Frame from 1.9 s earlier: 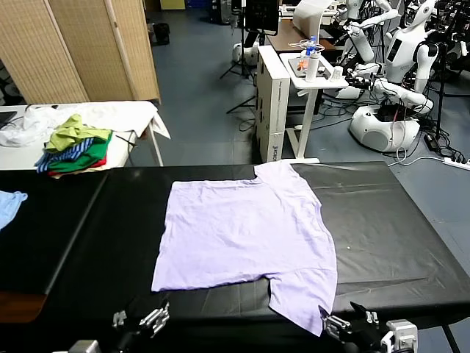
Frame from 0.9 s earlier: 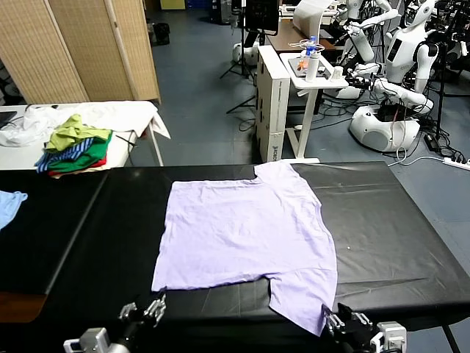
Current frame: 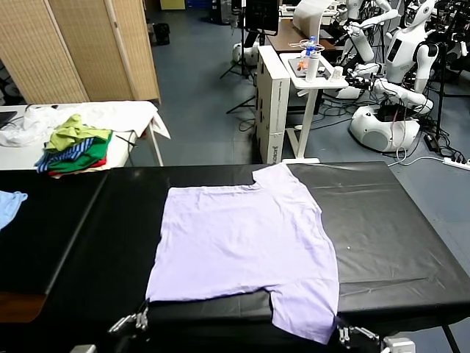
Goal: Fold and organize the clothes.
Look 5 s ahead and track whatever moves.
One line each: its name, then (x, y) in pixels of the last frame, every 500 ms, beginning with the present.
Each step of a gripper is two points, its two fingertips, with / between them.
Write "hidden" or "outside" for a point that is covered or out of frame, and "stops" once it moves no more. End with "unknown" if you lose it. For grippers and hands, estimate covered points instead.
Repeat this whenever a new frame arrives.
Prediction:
lavender T-shirt: (249, 246) (247, 245) (242, 231) (240, 225) (240, 224) (240, 224) (240, 224) (240, 224) (237, 238) (234, 253) (234, 256)
robot's left gripper: (147, 296)/(150, 295) (149, 275)/(152, 274) (151, 254)/(154, 254) (152, 243)/(155, 243) (148, 243)/(161, 243) (139, 263)/(169, 260) (141, 266)/(166, 263) (150, 270)/(153, 270) (134, 295)/(138, 295) (121, 306)/(138, 305) (105, 277)/(139, 271)
robot's right gripper: (327, 291)/(324, 291) (326, 236)/(323, 237) (314, 217)/(312, 217) (313, 215)/(310, 215) (325, 222)/(302, 226) (338, 241)/(311, 246) (328, 252)/(322, 253) (331, 262)/(329, 262) (330, 289)/(328, 290) (343, 293)/(312, 302) (341, 228)/(312, 234)

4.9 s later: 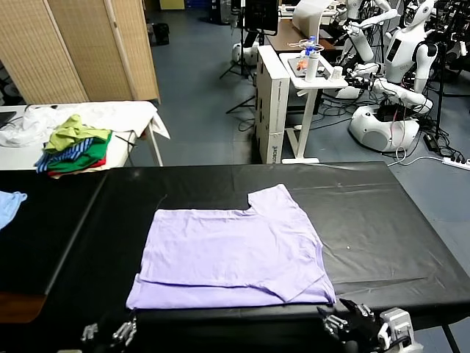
lavender T-shirt: (234, 256) (234, 256) (234, 256) (234, 256) (234, 256) (234, 255) (235, 255) (234, 261) (231, 270) (230, 275) (229, 277)
robot's left gripper: (105, 289)/(140, 284) (122, 235)/(150, 229) (136, 214)/(161, 209) (146, 208)/(170, 205) (149, 212)/(171, 209) (160, 210)/(164, 209) (155, 208)/(158, 208) (148, 221)/(151, 221) (143, 240)/(146, 240) (139, 262)/(142, 262) (139, 275)/(144, 275)
robot's right gripper: (342, 239)/(312, 246) (325, 198)/(298, 203) (308, 192)/(284, 196) (305, 195)/(282, 198) (297, 196)/(284, 198) (291, 193)/(288, 194) (298, 191)/(296, 192) (309, 207)/(306, 207) (315, 231)/(313, 232) (313, 254)/(311, 255) (309, 258)/(301, 262)

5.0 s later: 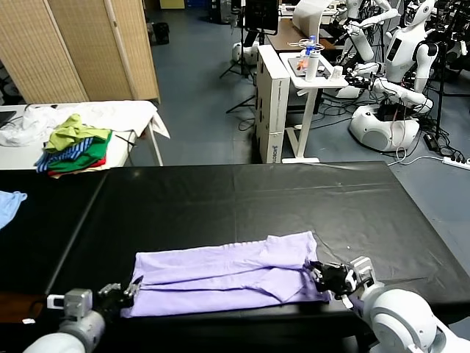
lavender T-shirt: (229, 277) (229, 277) (229, 274) (230, 269) (230, 265) (230, 264) (230, 264) (230, 263) (225, 264) (209, 265) (154, 265)
robot's left gripper: (139, 275)/(144, 275) (118, 263)/(149, 262) (127, 253)/(155, 251) (134, 254)/(154, 253) (146, 245)/(149, 245) (132, 239)/(151, 238) (120, 258)/(149, 251) (126, 267)/(153, 258) (139, 265)/(151, 260) (126, 258)/(130, 258) (69, 250)/(74, 250)
robot's right gripper: (309, 258)/(301, 262) (323, 237)/(296, 246) (322, 230)/(296, 234) (311, 232)/(302, 232) (309, 224)/(306, 224) (324, 223)/(298, 226) (329, 225)/(301, 229) (328, 225)/(301, 229) (328, 224)/(300, 227) (331, 223)/(303, 226) (335, 224)/(307, 227)

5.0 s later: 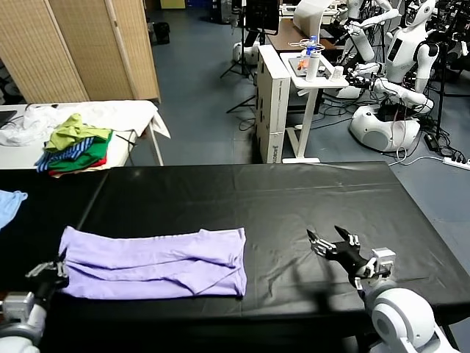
lavender T-shirt: (154, 265) (180, 265) (188, 264) (195, 263) (195, 264) (195, 264) (195, 264) (195, 264) (195, 264) (198, 265) (203, 266)
robot's left gripper: (69, 250)/(74, 250) (120, 246)/(124, 246) (185, 242)/(189, 241) (209, 243)/(212, 242) (215, 243)/(218, 242) (216, 248)/(237, 244) (167, 236)/(196, 233) (143, 241)/(173, 238) (142, 246)/(173, 242) stops
robot's right gripper: (335, 224)/(307, 227) (341, 231)/(312, 233) (342, 239)/(313, 240) (339, 241)/(310, 243) (337, 241)/(308, 243) (319, 239)/(291, 245) (265, 243)/(241, 265) (238, 272)/(216, 300) (234, 275)/(214, 297) (236, 276)/(233, 278) (256, 271)/(237, 291)

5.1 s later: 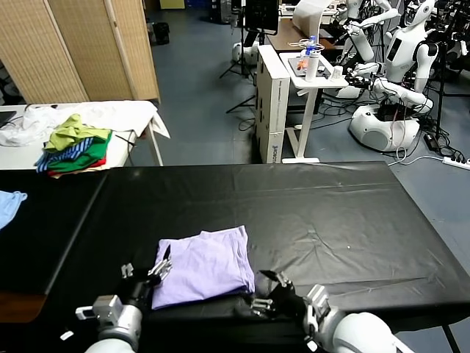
lavender T-shirt: (203, 266) (203, 266) (203, 266) (199, 266) (180, 266) (154, 262) (123, 256) (124, 256) (157, 265) (162, 267) (162, 267)
robot's left gripper: (143, 248)/(173, 244) (140, 259)/(168, 250) (144, 272)/(171, 263) (157, 268)/(165, 265) (151, 260)/(154, 259) (86, 252)/(89, 252) (42, 230)/(47, 230) (154, 242)/(158, 242) (196, 251)/(203, 251) (162, 240)/(193, 241) (156, 244)/(187, 244)
robot's right gripper: (262, 267)/(238, 290) (290, 252)/(263, 266) (298, 244)/(271, 256) (298, 241)/(271, 253) (308, 235)/(281, 245) (312, 238)/(285, 246) (308, 241)/(281, 249) (312, 240)/(284, 248) (295, 241)/(268, 249) (259, 252)/(233, 260) (225, 264)/(198, 273)

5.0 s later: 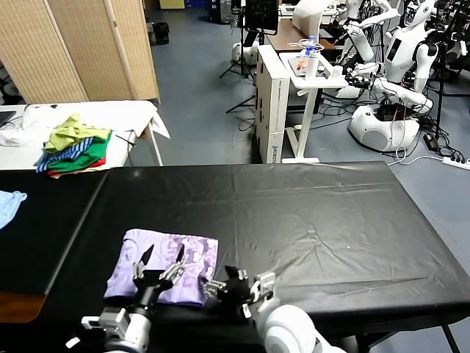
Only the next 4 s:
lavender T-shirt: (162, 267) (162, 267) (162, 267) (166, 267) (174, 266) (193, 265) (214, 264) (218, 264) (218, 264)
robot's left gripper: (156, 244)/(187, 244) (148, 244)/(180, 242) (147, 245)/(178, 243) (146, 246)/(177, 244) (145, 248)/(177, 245) (144, 247)/(176, 244) (137, 249)/(169, 245) (127, 267)/(161, 262) (117, 288)/(153, 282)
robot's right gripper: (225, 264)/(198, 273) (218, 265)/(215, 266) (228, 263)/(221, 265) (220, 264)/(199, 270) (216, 263)/(214, 264) (264, 255)/(260, 256) (288, 240)/(261, 249) (312, 226)/(282, 236) (351, 256)/(317, 263)

